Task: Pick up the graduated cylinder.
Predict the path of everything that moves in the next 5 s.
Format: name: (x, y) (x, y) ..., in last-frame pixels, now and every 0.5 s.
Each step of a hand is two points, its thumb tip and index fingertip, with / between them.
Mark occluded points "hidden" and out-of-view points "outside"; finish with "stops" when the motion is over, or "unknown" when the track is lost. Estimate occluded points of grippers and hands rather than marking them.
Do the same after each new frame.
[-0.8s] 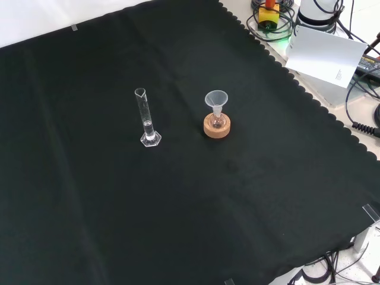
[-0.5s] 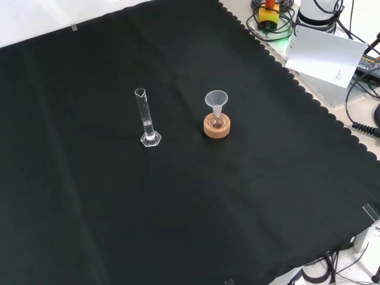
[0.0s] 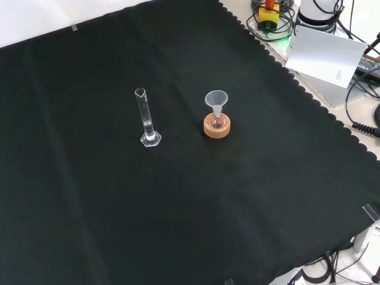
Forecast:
white five-fingered robot hand: outside outside outside (153, 26)/(112, 18) (151, 44)/(110, 36) (158, 69)/(116, 66) (161, 82)/(123, 82) (164, 91)/(127, 93) (164, 99)/(127, 102) (164, 104)/(126, 107) (163, 107)/(125, 110)

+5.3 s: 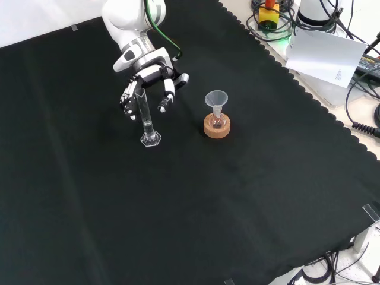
clear graduated cylinder: (147, 118) (147, 118) (147, 118) (147, 118) (147, 118) (148, 116) (148, 113) (149, 105) (151, 96) (160, 81) (170, 69)
white five-fingered robot hand: (161, 109)/(126, 112) (161, 112)/(127, 114) (161, 114)/(128, 116) (161, 116)/(129, 119) (160, 119)/(131, 122) (155, 118)/(135, 122) (150, 118)/(138, 121) (151, 112)/(139, 115) (154, 103)/(141, 105) (163, 90)/(151, 91) (175, 77)/(162, 77)

